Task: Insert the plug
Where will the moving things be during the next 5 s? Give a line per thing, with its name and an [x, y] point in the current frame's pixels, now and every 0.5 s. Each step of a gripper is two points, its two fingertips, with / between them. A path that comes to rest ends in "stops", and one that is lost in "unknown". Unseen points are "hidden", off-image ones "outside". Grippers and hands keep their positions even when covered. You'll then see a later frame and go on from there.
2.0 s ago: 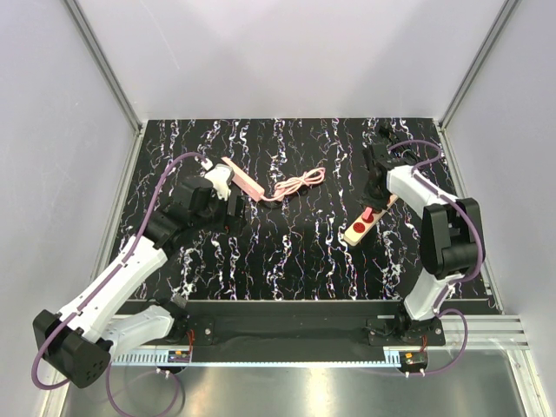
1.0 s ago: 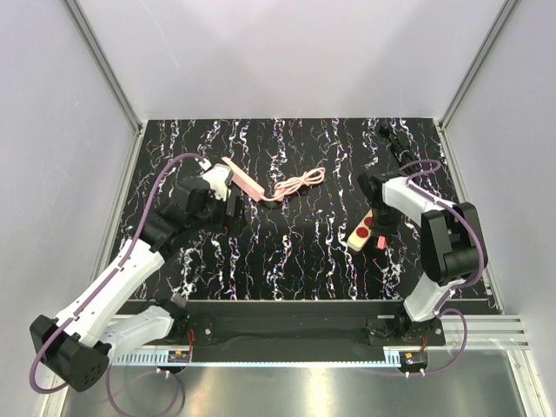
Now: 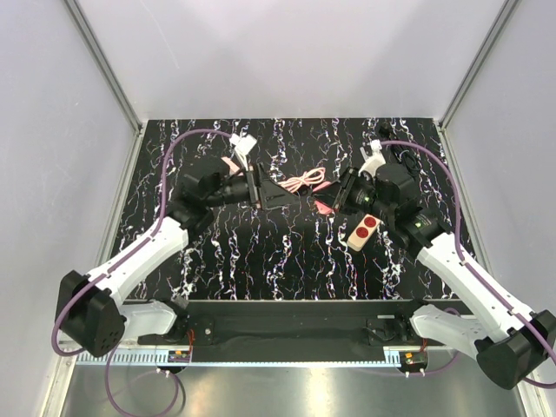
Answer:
pink square plug adapter: [324, 198] [321, 199] [321, 200] [320, 201] [318, 216] [316, 222] [316, 221] [314, 221] [312, 222] [312, 221] [328, 222]
robot's left gripper: [291, 196]/[299, 198] [306, 200]/[312, 201] [310, 200]/[310, 200] [307, 201]/[307, 201] [303, 213]/[303, 213] [301, 218]/[301, 218] [301, 215]/[301, 215] [297, 214]/[297, 214] [297, 214]/[297, 214] [296, 214]/[296, 214] [274, 195]/[285, 206]
robot's right gripper: [313, 194]/[316, 195] [309, 195]/[312, 196] [309, 195]/[312, 196] [304, 195]/[306, 197] [303, 212]/[307, 213] [305, 218]/[307, 219] [305, 216]/[307, 217] [304, 215]/[304, 216] [304, 222]/[305, 223] [301, 220]/[302, 221] [322, 215]/[325, 217]

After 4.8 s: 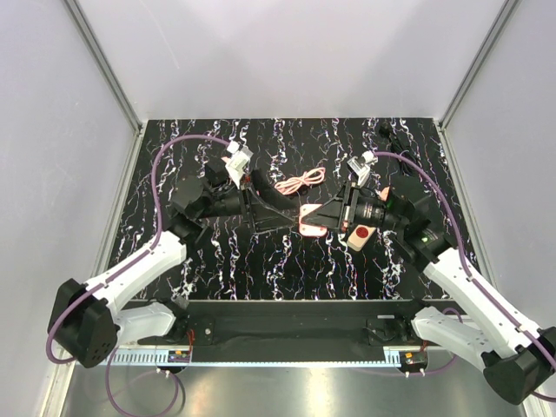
pink square plug adapter: [313, 220] [348, 225] [361, 227] stops
robot's left gripper: [295, 204]/[295, 219] [247, 192]/[270, 200] [232, 215]/[257, 225] stops
robot's right gripper: [302, 219]/[303, 220] [354, 226]/[359, 229] [361, 229]/[365, 231] [360, 224]/[365, 227] stops

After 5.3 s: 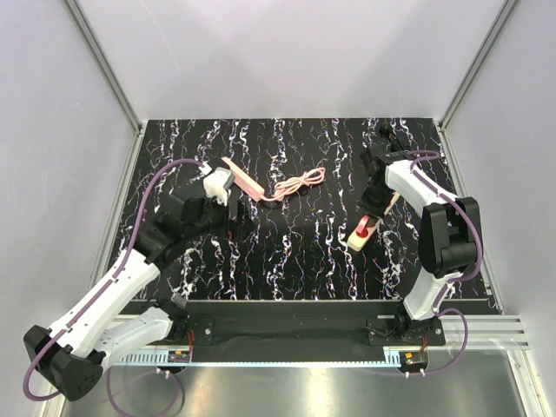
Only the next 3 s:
robot's right gripper: [362, 224]/[366, 226] [361, 227]/[365, 229] [361, 227]/[365, 230] [359, 230]/[363, 232] [359, 231]/[363, 234] [359, 229]/[363, 232] [353, 200]/[380, 215]

